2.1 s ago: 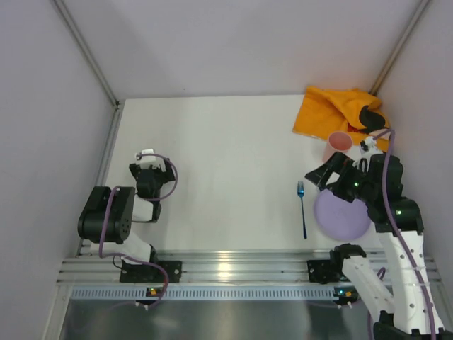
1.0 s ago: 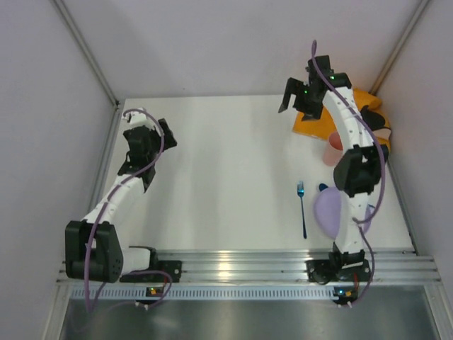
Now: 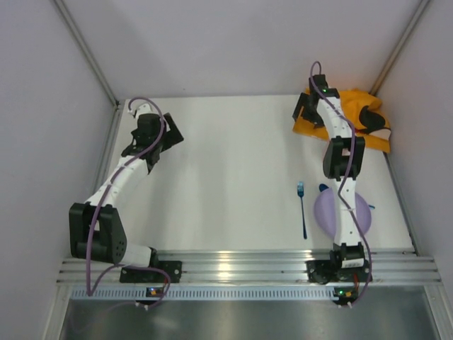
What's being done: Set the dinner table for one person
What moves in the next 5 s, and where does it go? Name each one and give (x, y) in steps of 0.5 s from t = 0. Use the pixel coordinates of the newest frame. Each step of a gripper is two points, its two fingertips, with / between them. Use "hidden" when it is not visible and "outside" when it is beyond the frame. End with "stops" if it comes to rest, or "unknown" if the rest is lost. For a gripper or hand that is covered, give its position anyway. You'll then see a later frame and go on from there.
orange Mickey Mouse placemat: (341, 119) (328, 121) (276, 128) (203, 148) (203, 146) (203, 146) (203, 146) (204, 146) (212, 145) (231, 144) (231, 151)
pink cup: (338, 148) (337, 150) (331, 157) (316, 167) (314, 167) (314, 167) hidden (314, 167) hidden (314, 167) (316, 167)
robot's left gripper: (157, 144)/(178, 134) (156, 146)/(177, 135) (155, 147)/(177, 138) (166, 147)/(187, 139) (191, 178)/(211, 172) (198, 183)/(203, 182) (194, 189)/(194, 189) (186, 190)/(197, 188) (180, 179)/(201, 175) (196, 165)/(198, 164) (188, 164)/(188, 164)
robot's right gripper: (296, 122)/(313, 128) (299, 128)/(299, 128) (232, 142)/(232, 142) (195, 109)/(200, 126) (247, 91)/(258, 105) (235, 116)/(250, 125) (222, 119)/(236, 128) (230, 120)/(230, 120) (249, 127)/(249, 127) (264, 128)/(264, 128) (277, 137)/(277, 137)

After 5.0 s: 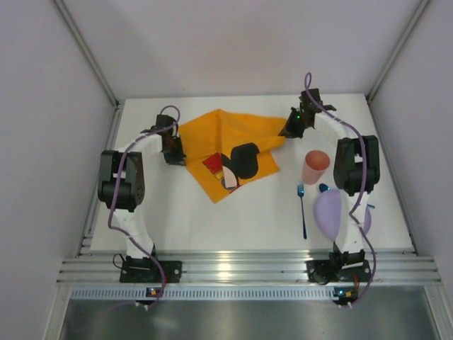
orange Mickey Mouse placemat: (231, 151) (232, 165) (232, 165) (232, 165) (229, 163) (226, 159) stops
pink cup: (316, 167) (318, 166) (318, 166) (318, 167) (319, 169) (319, 169) (317, 157) (312, 123) (279, 120) (276, 119) (275, 119)
blue fork: (302, 208) (303, 209) (304, 210) (304, 210) (303, 211) (302, 213) (300, 215) (295, 220) stops
robot's left gripper: (184, 164)/(184, 164) (165, 164)/(168, 164) (159, 161)/(169, 158) (190, 157)/(199, 155) (183, 147)/(191, 144) (181, 144)/(189, 141) (180, 145)/(189, 142) (190, 152)/(198, 149) (189, 155)/(197, 152) (186, 156)/(195, 154) (187, 160)/(197, 157)
robot's right gripper: (280, 136)/(280, 136) (300, 143)/(300, 143) (287, 143)/(305, 152) (296, 130)/(317, 139) (301, 144)/(323, 152) (319, 152)/(344, 159) (330, 171)/(330, 171) (325, 120)/(325, 120) (289, 117)/(290, 117) (281, 115)/(290, 117) (281, 106)/(304, 111)

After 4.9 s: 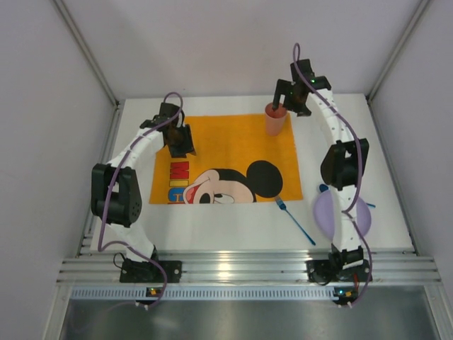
blue fork: (294, 220) (294, 220) (294, 220) (294, 220) (294, 220) (292, 223) (269, 187) (210, 167) (184, 170) (179, 176) (179, 176)
robot's left gripper: (186, 156)/(195, 154) (192, 172)/(211, 168) (171, 163)/(192, 154) (166, 172)/(186, 161) (156, 186)/(174, 172) (157, 194)/(176, 180) (160, 189)/(180, 178) (158, 183)/(179, 173) (157, 183)/(178, 174) (155, 183)/(177, 173) (178, 170)/(196, 162)
robot's right gripper: (274, 110)/(297, 115) (289, 148)/(314, 152) (284, 207)/(307, 208) (282, 208)/(299, 208) (286, 210)/(297, 209) (290, 210)/(290, 210) (271, 178)/(271, 178) (207, 152)/(207, 152) (184, 158)/(184, 158) (174, 159)/(186, 166) (240, 130)/(256, 136)

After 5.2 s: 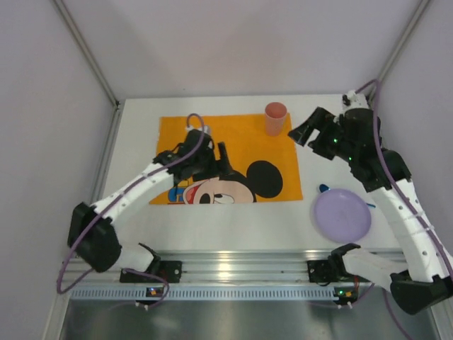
purple plate: (343, 215) (343, 215) (337, 217) (328, 217) (328, 217) (310, 205) (280, 184) (232, 155) (224, 158) stops
robot's left gripper: (210, 176)/(231, 171) (304, 195)/(325, 197) (312, 212)/(331, 216) (301, 198)/(321, 201) (291, 210)/(309, 214) (304, 213)/(304, 213) (254, 182)/(254, 182) (207, 165)/(207, 165) (197, 164)/(211, 159) (194, 156)/(207, 151) (188, 159)/(201, 154)
robot's right gripper: (288, 133)/(307, 143) (333, 178)/(356, 193) (377, 164)/(400, 187) (368, 171)/(393, 191) (364, 174)/(389, 194) (358, 178)/(383, 197) (353, 175)/(379, 193) (328, 171)/(353, 184) (331, 188)/(355, 200) (327, 182)/(344, 198) (317, 176)/(331, 194)

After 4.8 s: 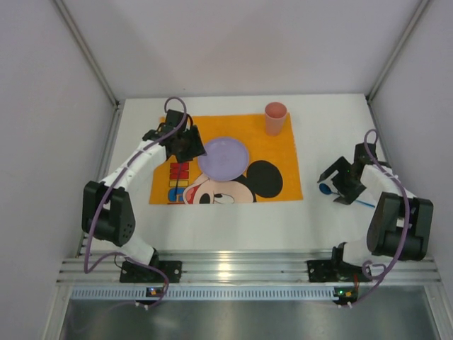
blue spoon: (345, 195) (341, 184) (337, 168) (337, 166) (337, 166) (336, 167) (332, 166) (321, 164) (274, 162) (265, 162) (263, 163)
robot's left gripper: (192, 159)/(205, 154) (184, 160)/(196, 155) (186, 152)/(198, 147) (189, 146)/(201, 142) (189, 146)/(201, 142) (189, 146)/(201, 142) (188, 146)/(200, 142) (187, 146)/(199, 142) (187, 148)/(198, 144) (180, 153)/(192, 149) (178, 158)/(190, 154)
robot's right gripper: (320, 182)/(335, 199) (317, 160)/(329, 177) (320, 136)/(333, 150) (334, 144)/(348, 151) (329, 157)/(340, 160) (330, 161)/(337, 163) (332, 162)/(333, 162) (321, 158)/(321, 158) (272, 156)/(272, 156) (264, 156)/(264, 156) (259, 153)/(266, 154)

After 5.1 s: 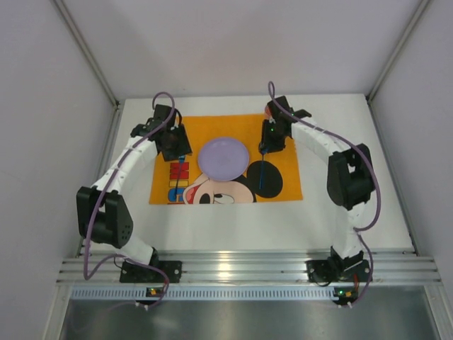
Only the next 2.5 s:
robot's left gripper: (178, 158)/(190, 154) (172, 164)/(185, 159) (161, 178)/(184, 170) (155, 182)/(178, 172) (153, 172)/(175, 162) (132, 174)/(157, 162)
robot's right gripper: (260, 150)/(267, 151) (258, 136)/(273, 136) (255, 156)/(279, 155) (270, 167)/(292, 165) (294, 190)/(315, 188) (294, 210)/(310, 208)

